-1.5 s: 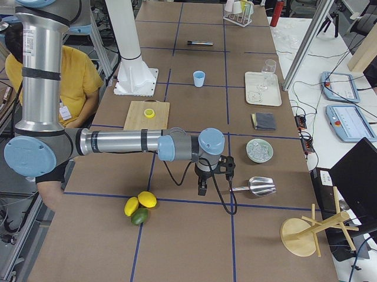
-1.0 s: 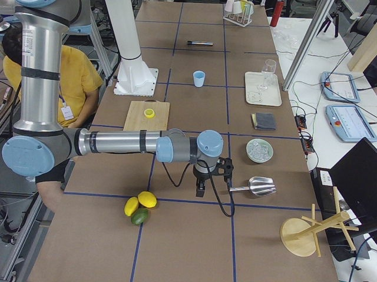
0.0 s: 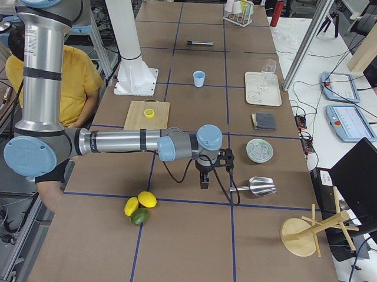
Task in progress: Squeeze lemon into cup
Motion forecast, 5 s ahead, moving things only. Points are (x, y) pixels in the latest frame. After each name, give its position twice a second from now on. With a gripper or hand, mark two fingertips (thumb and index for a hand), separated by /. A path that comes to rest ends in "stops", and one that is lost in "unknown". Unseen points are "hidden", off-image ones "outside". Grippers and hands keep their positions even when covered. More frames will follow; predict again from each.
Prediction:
robot's right gripper: (202, 165)/(203, 184) (190, 144)/(195, 160) (179, 119)/(182, 133) (163, 109)/(163, 121) (153, 107)/(151, 119) (149, 107)/(147, 118) (149, 108)/(147, 119) (151, 107)/(149, 119) (152, 108)/(150, 118) (153, 109)/(152, 116) (154, 107)/(152, 115)

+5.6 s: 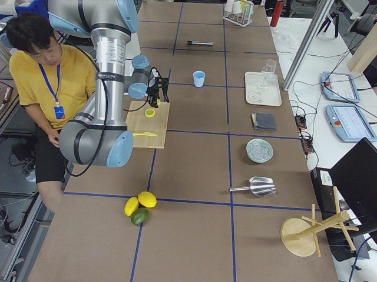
yellow lemon slice: (157, 102) (170, 89) (181, 80) (188, 77) (196, 74) (201, 72) hidden hidden hidden hidden hidden
robot's left gripper: outside outside outside outside outside outside outside outside (208, 17)/(205, 20) (206, 34)/(205, 38) (205, 39)/(205, 43)
robot's right gripper: (158, 100)/(157, 108) (169, 88)/(167, 95) (185, 76)/(182, 83) (200, 66)/(198, 73) (203, 68)/(201, 75) (202, 70)/(199, 77) (200, 69)/(197, 76) (200, 67)/(196, 78) (202, 89)/(201, 100) (206, 100)/(207, 112) (205, 104)/(206, 116)

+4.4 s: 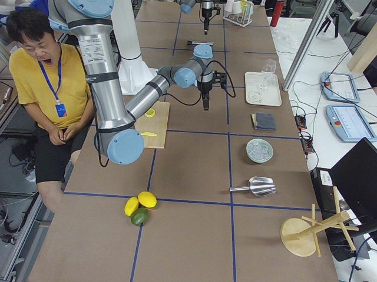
steel muddler with black tip: (200, 43) (200, 43) (200, 43) (200, 43) (201, 43) (203, 41) (205, 42) (204, 49) (205, 50) (207, 52) (207, 59)
robot's left gripper: (206, 30)/(205, 34) (205, 38)/(204, 42) (205, 40)/(205, 45) (205, 42)/(205, 45) (204, 44)/(204, 46) (206, 40)/(206, 42) (212, 40)/(212, 42) (210, 47)/(209, 49) (215, 42)/(214, 43) (212, 49)/(211, 50) (212, 55)/(211, 57)
robot's right gripper: (206, 98)/(206, 110) (206, 103)/(206, 115) (205, 104)/(206, 116) (205, 103)/(206, 115) (206, 103)/(206, 115) (206, 101)/(207, 113) (208, 100)/(208, 113) (211, 102)/(210, 115) (211, 107)/(210, 120) stops

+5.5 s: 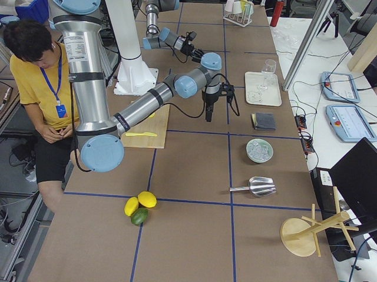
steel muddler with black tip: hidden hidden hidden (205, 46) (209, 41) (210, 37) (203, 31) (201, 33) (202, 35) stops
hand on the left: (60, 134)/(61, 138) (56, 135)/(56, 140) (53, 136)/(52, 141) (50, 137)/(48, 142) (53, 137)/(51, 141) (55, 136)/(53, 140) (58, 132)/(56, 136) (55, 134)/(54, 138) stops
robot's left gripper: (209, 61)/(208, 63) (208, 64)/(207, 66) (208, 58)/(207, 60) (211, 40)/(209, 42) (215, 44)/(213, 45) (216, 36)/(215, 37) (206, 33)/(206, 34) (205, 35)/(204, 37) (207, 36)/(207, 38) stops
robot's right gripper: (210, 108)/(209, 121) (210, 108)/(209, 121) (211, 107)/(209, 121) (211, 108)/(209, 122) (211, 108)/(209, 122) (210, 109)/(209, 123) (210, 115)/(208, 129) stops

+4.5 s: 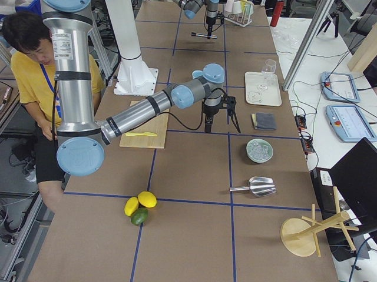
robot's left gripper: (208, 36)/(208, 38) (208, 37)/(207, 39) (207, 38)/(207, 40) (208, 36)/(207, 40) (209, 29)/(209, 33) (212, 4)/(209, 9) outside outside outside outside outside
robot's right gripper: (209, 117)/(208, 132) (209, 117)/(207, 132) (209, 116)/(208, 131) (210, 115)/(208, 130) (216, 124)/(214, 140) (222, 149)/(222, 167) (218, 168)/(220, 188) (213, 175)/(214, 196) (211, 176)/(213, 197) (209, 179)/(211, 199) (209, 178)/(211, 198)

